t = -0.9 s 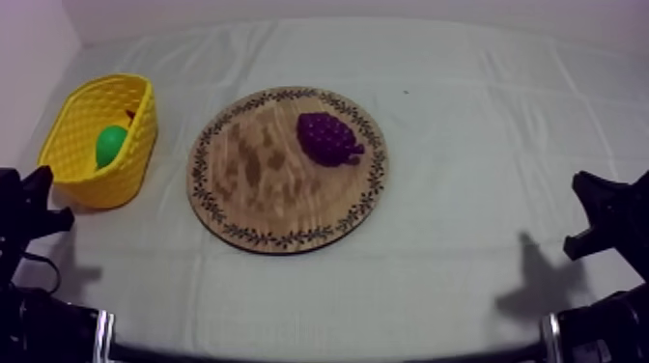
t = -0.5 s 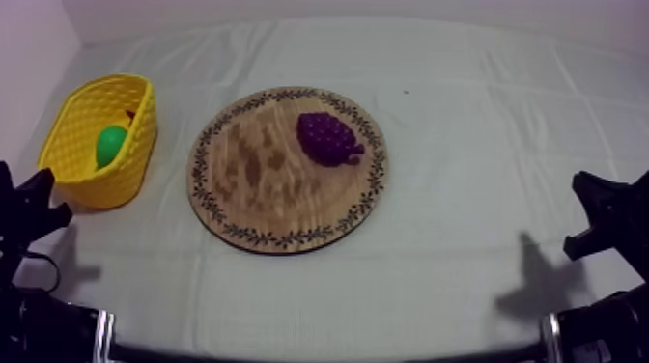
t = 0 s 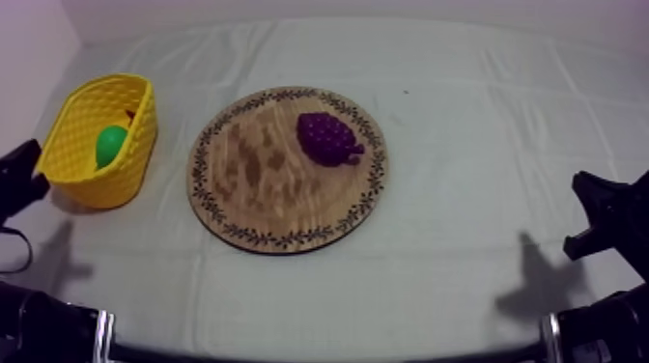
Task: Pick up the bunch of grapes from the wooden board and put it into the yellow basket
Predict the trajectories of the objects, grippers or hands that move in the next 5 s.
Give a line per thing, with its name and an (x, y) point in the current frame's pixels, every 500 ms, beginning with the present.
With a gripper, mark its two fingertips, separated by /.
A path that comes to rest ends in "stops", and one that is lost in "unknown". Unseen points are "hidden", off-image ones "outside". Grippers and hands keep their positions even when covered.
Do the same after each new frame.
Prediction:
robot's left gripper: (41, 150)/(41, 150) (26, 63)/(26, 63) outside outside (245, 36)/(245, 36) (243, 54)/(291, 53) (240, 82)/(327, 80) (255, 113)/(334, 110) (276, 130)/(345, 125) (288, 138)/(352, 136) (293, 137)/(348, 142)

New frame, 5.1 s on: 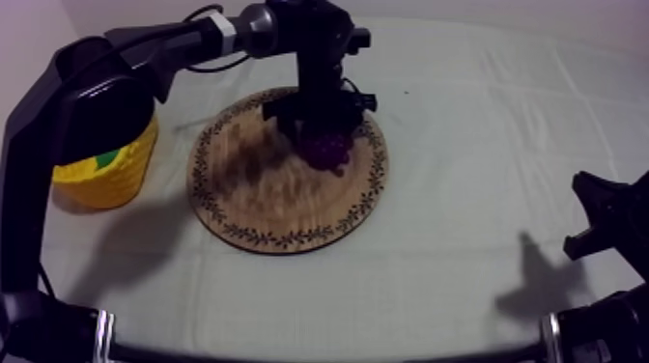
purple grape bunch: (326, 142) (320, 141) (264, 91) (123, 63) (90, 91) (86, 102) (105, 132) stops
green toy fruit: (112, 148) (112, 148) (112, 148) (112, 148) (112, 148) (112, 148) (103, 158) stops
robot's left gripper: (296, 137)/(346, 142) (298, 128)/(340, 135) (249, 82)/(295, 91) (124, 47)/(164, 59) (85, 80)/(123, 87) (76, 96)/(117, 98) (66, 88)/(119, 89) (70, 82)/(86, 84) (49, 100)/(49, 100) (47, 160)/(48, 160) (45, 165)/(46, 165)

